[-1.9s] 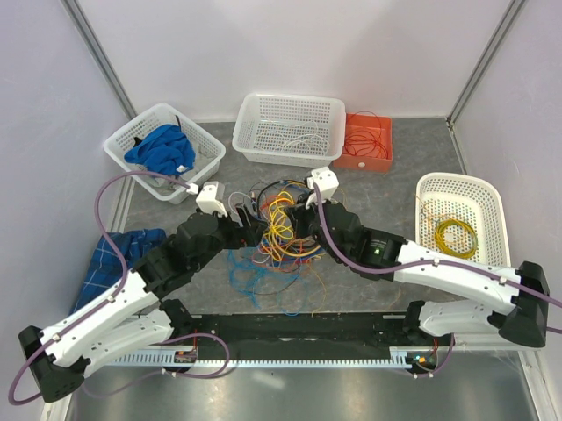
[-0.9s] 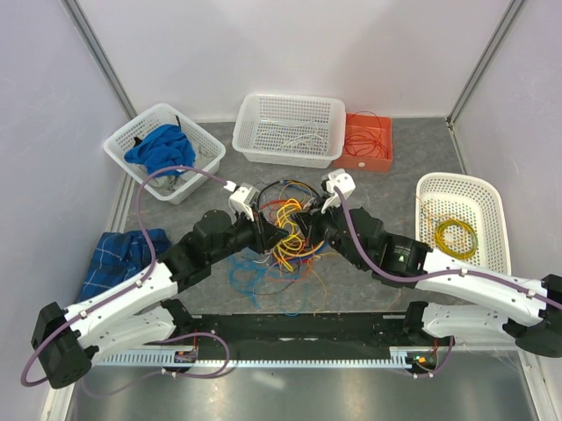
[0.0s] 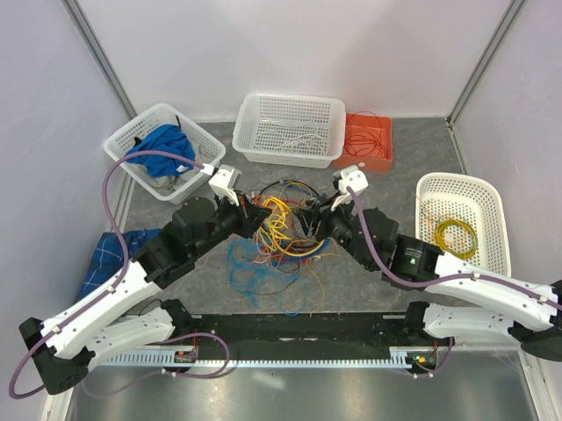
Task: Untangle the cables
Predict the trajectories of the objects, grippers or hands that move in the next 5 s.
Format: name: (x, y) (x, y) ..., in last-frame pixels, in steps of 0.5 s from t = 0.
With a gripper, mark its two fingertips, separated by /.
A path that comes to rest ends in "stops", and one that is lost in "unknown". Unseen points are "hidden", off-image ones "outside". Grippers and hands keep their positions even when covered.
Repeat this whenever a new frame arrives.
thin orange wire: (297, 234) (297, 232) (297, 231) (297, 228) (318, 186) (332, 161) (320, 174) (306, 188) (297, 188) (271, 167) (274, 163)
robot's left gripper: (270, 209)/(270, 209) (268, 210)/(268, 210) (267, 209)/(267, 209) (267, 209)/(267, 209) (234, 205)/(263, 210) (233, 207)/(261, 212) (237, 210)/(262, 214) (263, 204)/(285, 210) (279, 204)/(279, 204) (263, 161)/(263, 161) (271, 156)/(271, 156)
robot's right gripper: (294, 207)/(306, 202) (289, 221)/(300, 215) (290, 229)/(300, 222) (285, 223)/(285, 223) (334, 163)/(334, 163) (340, 158)/(340, 158) (326, 167)/(326, 167) (311, 187)/(311, 187) (309, 191)/(310, 190) (329, 184)/(349, 178) (288, 194)/(306, 185)

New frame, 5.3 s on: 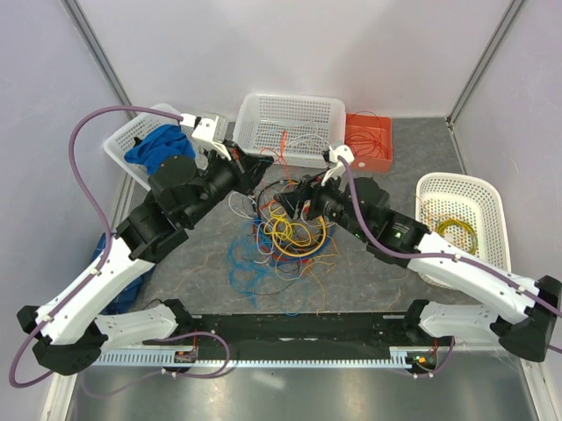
thin orange wire: (278, 161) (279, 167) (265, 164) (232, 171) (252, 170) (283, 158) (311, 152) (330, 157) (345, 175) (339, 172) (342, 182)
robot's left gripper: (272, 157)/(272, 157) (272, 165)/(272, 165) (250, 158)/(250, 158) (217, 133)/(217, 133) (239, 131)/(239, 131) (275, 130)/(275, 130) (319, 87)/(319, 87) (342, 107)/(342, 107) (340, 139)/(340, 139) (327, 145)/(327, 145) (325, 149)/(325, 149)
robot's right gripper: (276, 195)/(295, 187) (270, 180)/(287, 175) (331, 159)/(347, 163) (351, 169)/(372, 176) (320, 167)/(337, 162) (337, 167)/(357, 160) (358, 191)/(380, 192) (354, 179)/(377, 175) (342, 148)/(364, 142) (324, 143)/(346, 136) (321, 153)/(343, 143)

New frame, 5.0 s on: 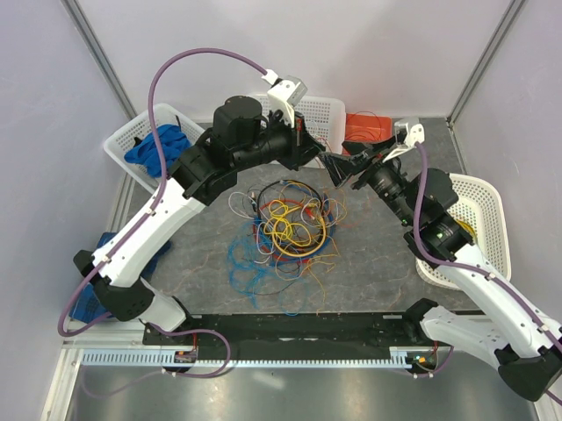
thin orange wire: (342, 182) (327, 172) (333, 173) (346, 165) (364, 115) (370, 100) (364, 124) (362, 142) stops
robot's left gripper: (325, 149)/(325, 149) (321, 131)/(321, 131) (324, 134)/(324, 134) (319, 141)/(329, 146) (251, 153)/(283, 160) (228, 218)/(255, 222) (227, 233)/(253, 234) (233, 235)/(259, 235) (235, 237)/(261, 236) (235, 237)/(260, 236) (238, 240)/(263, 238)
robot's right gripper: (321, 153)/(343, 143) (319, 171)/(342, 158) (310, 165)/(331, 154) (329, 146)/(329, 146) (365, 96)/(365, 96) (370, 59)/(370, 59) (372, 78)/(372, 78) (357, 114)/(357, 114) (354, 121)/(374, 131) (348, 111)/(373, 121) (295, 222)/(319, 218)

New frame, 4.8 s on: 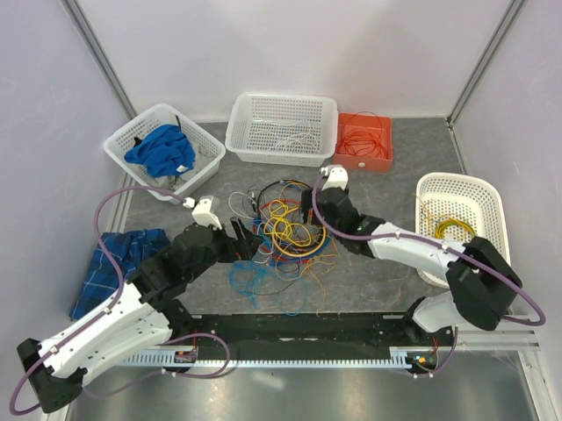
long yellow cable: (285, 225) (281, 229) (277, 233) (276, 233) (290, 231) (306, 220) (387, 166) (488, 100) (518, 118) (467, 179) (444, 209)
robot's left gripper: (236, 239)/(261, 237) (242, 249)/(266, 246) (241, 250)/(264, 246) (233, 228)/(257, 225) (243, 213)/(263, 216) (267, 221)/(282, 230) (264, 228)/(279, 234) (267, 234)/(281, 238) (269, 249)/(282, 251) (267, 256)/(278, 258) (265, 257)/(278, 257)
robot's right gripper: (301, 207)/(325, 205) (278, 231)/(299, 224) (287, 241)/(287, 241) (300, 205)/(300, 205) (305, 207)/(305, 207) (316, 198)/(316, 198) (390, 142)/(390, 142) (478, 79)/(478, 79) (525, 96)/(525, 96) (481, 166)/(481, 166) (447, 163)/(466, 182)

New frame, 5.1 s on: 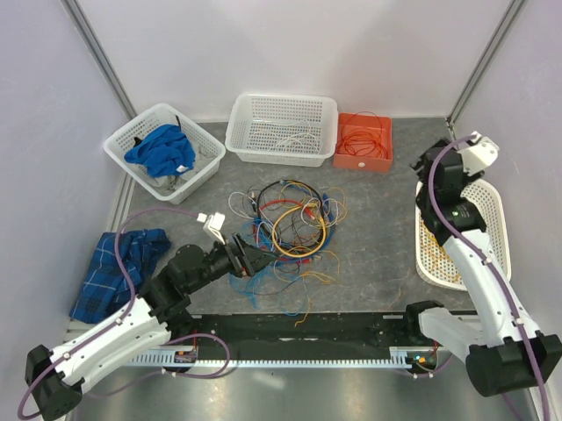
thick amber network cable: (299, 231) (299, 231) (300, 231) (301, 225) (294, 204) (297, 204) (297, 209) (295, 205) (293, 204) (341, 196) (426, 186)
robot's left gripper: (264, 253)/(277, 254) (247, 240)/(266, 239) (237, 246)/(257, 244) (233, 247)/(254, 245) (236, 228)/(257, 228) (252, 207)/(273, 211) (280, 202)/(288, 204) (281, 198)/(281, 198) (281, 195)/(281, 195) (279, 196)/(283, 197) (244, 209)/(265, 211)
robot's right gripper: (429, 156)/(449, 174) (299, 214)/(322, 211) (279, 251)/(299, 241) (283, 246)/(283, 246) (281, 211)/(281, 211) (289, 217)/(289, 217) (284, 227)/(284, 227) (292, 224)/(314, 213) (270, 235)/(290, 222) (279, 223)/(279, 223) (411, 172)/(411, 172)

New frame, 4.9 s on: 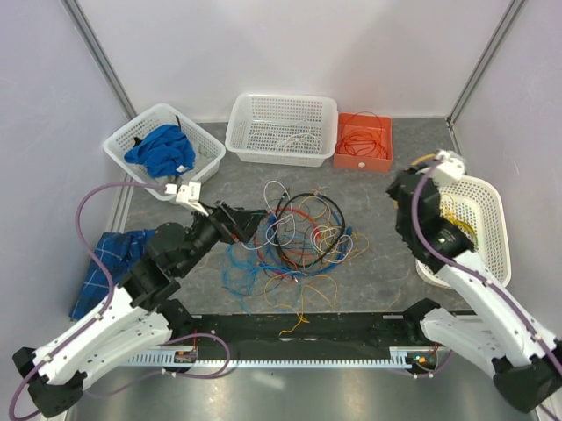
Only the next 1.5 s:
thick amber network cable: (417, 182) (491, 210) (453, 236) (453, 235)
robot's left gripper: (245, 208)/(265, 209) (253, 234)/(272, 232) (252, 239)/(270, 238) (250, 239)/(274, 235)
robot's right gripper: (402, 172)/(402, 172) (462, 193)/(462, 193) (417, 166)/(439, 187) (295, 219)/(326, 214)

